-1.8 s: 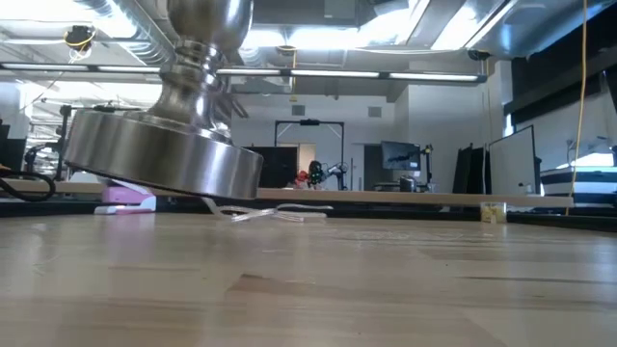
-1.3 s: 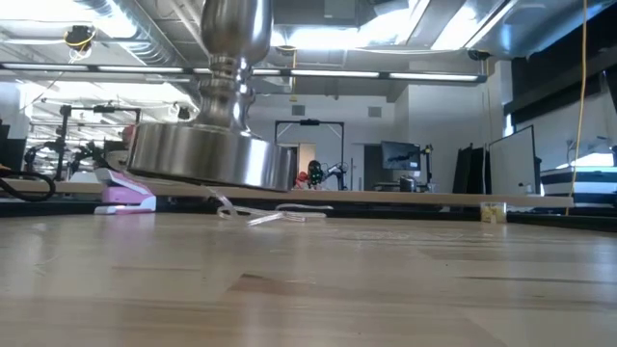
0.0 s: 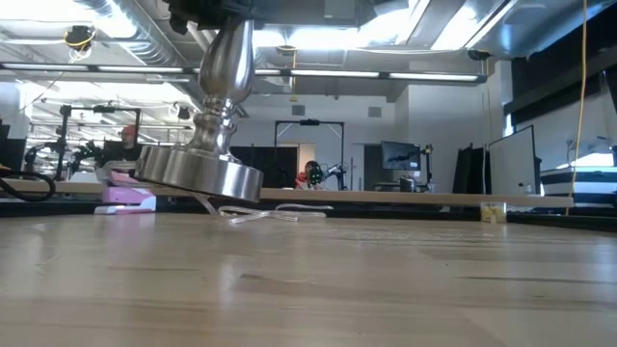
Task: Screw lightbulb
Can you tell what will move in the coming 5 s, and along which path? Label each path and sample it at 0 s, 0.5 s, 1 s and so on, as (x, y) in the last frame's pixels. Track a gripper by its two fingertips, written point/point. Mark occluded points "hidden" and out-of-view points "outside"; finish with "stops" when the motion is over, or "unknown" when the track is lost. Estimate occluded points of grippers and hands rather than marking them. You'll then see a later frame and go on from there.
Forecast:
silver metal lamp base: (211, 112) (214, 112) (216, 112) (218, 112) (218, 113) (218, 115) (207, 107) (195, 98) (207, 103) stops
robot's left gripper: (266, 20)/(274, 14) outside outside outside (267, 23)/(275, 17) (265, 26)/(274, 20) (271, 7)/(277, 0) outside outside (266, 2)/outside (254, 12)/(264, 7)

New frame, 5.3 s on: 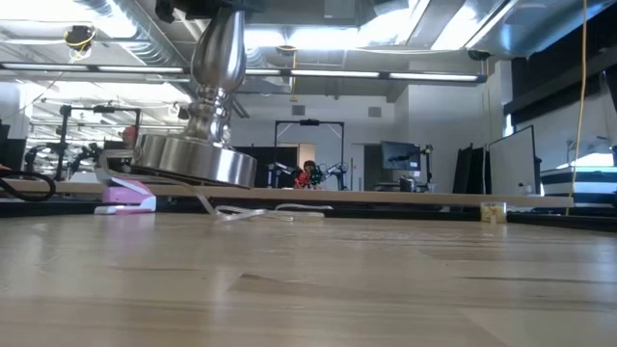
silver metal lamp base: (206, 101) (185, 94) (137, 72) (196, 87) (206, 97) (201, 99) (174, 83) (139, 73) (164, 81) (189, 89) (189, 90)
robot's left gripper: (254, 12)/(264, 6) outside outside outside (259, 4)/outside (252, 13)/(262, 8) (255, 2)/outside outside outside outside outside

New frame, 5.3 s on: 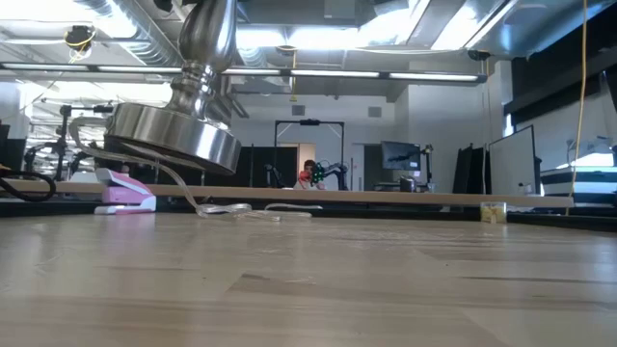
silver metal lamp base: (189, 92) (185, 84) (175, 80) (175, 81) (182, 87) (181, 88) (180, 88) (187, 83) (190, 81) (188, 85) (186, 89)
robot's left gripper: outside outside outside outside outside outside (238, 0)/outside outside outside outside outside

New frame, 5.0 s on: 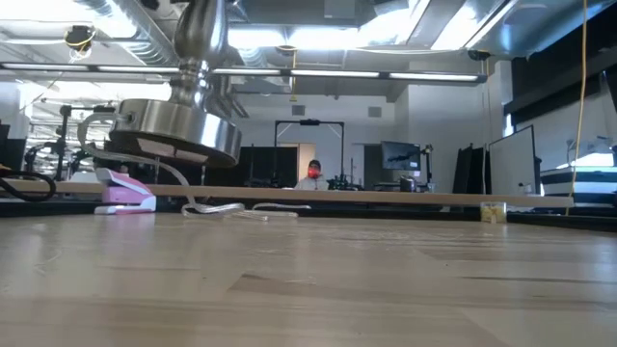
silver metal lamp base: (186, 89) (182, 91) (178, 87) (136, 66) (169, 91) (202, 116) (215, 127) stops
white light bulb: hidden hidden hidden hidden hidden (391, 42) (412, 80) (428, 114) (421, 74) (388, 18) (378, 9)
robot's left gripper: outside outside outside outside outside (266, 28)/(269, 20) (261, 60)/(264, 51) (224, 61)/(221, 44) outside outside outside
robot's right gripper: outside outside outside outside outside (374, 3)/(379, 7) (422, 108)/(425, 105) (453, 146)/(452, 144) (446, 125)/(443, 125) (406, 33)/(406, 47) (387, 20)/(390, 35)

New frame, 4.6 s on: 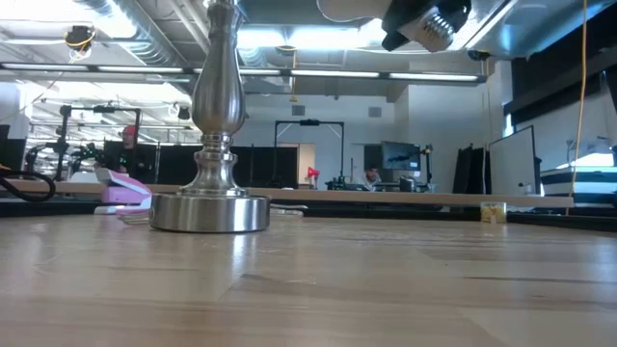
white light bulb: (380, 7) (378, 9) (378, 12) (386, 12) (389, 14) (435, 39) (468, 115) (483, 184) (473, 188) (470, 187) (467, 187)
robot's left gripper: outside outside outside (351, 1)/outside (346, 27)/(371, 16) outside outside outside outside outside outside
robot's right gripper: (395, 22)/(396, 38) (387, 19)/(390, 35) (384, 19)/(388, 35) (406, 24)/(407, 38) outside/(435, 0) (482, 22)/(474, 32) (517, 116)/(512, 119) (525, 167)/(523, 171) (505, 172)/(503, 177) (500, 174)/(496, 179) (517, 102)/(505, 117)

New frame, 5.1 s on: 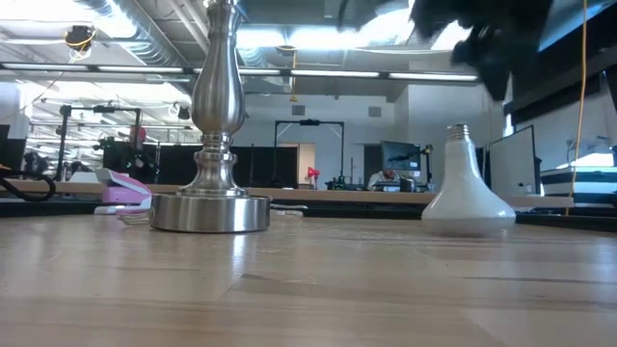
robot's left gripper: outside outside outside outside (148, 12)/outside (144, 28)/(119, 4) (158, 57)/(144, 34) (170, 87)/(162, 70) (175, 96)/(166, 79) (174, 102)/(166, 86) (174, 102)/(166, 87)
robot's right gripper: (523, 82)/(504, 100) outside outside outside outside/(461, 26) (500, 13)/(472, 51) (517, 39)/(488, 75) (512, 53)/(487, 86) (492, 63)/(478, 94) (498, 62)/(480, 93) (497, 60)/(480, 91)

